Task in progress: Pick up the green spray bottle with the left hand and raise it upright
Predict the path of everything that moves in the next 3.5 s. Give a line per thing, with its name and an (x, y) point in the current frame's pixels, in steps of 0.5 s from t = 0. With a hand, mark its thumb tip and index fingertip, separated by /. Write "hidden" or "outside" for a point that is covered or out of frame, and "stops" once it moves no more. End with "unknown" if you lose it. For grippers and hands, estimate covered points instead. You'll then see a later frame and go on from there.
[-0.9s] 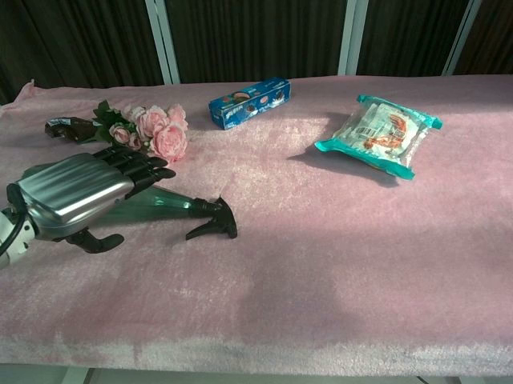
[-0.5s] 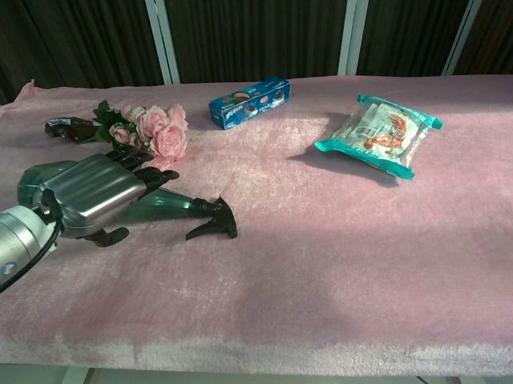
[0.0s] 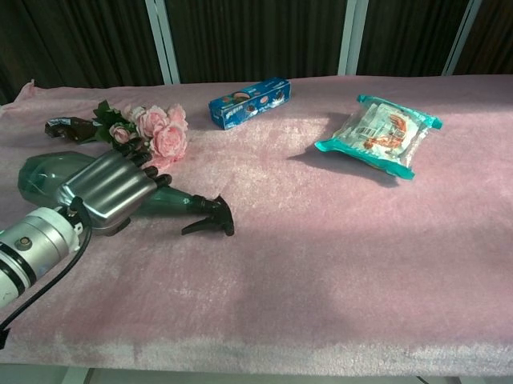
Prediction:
green spray bottle: (112, 192) (143, 126) (87, 110) (89, 129) (95, 136) (85, 130) (81, 126) (80, 125)
left robot hand: (129, 219)/(171, 179) (150, 155)/(149, 84) (94, 113)/(60, 54) (101, 136)/(62, 79) (106, 147)/(69, 89) (89, 141)/(52, 77) (73, 131)/(41, 64) (63, 124)/(35, 56)

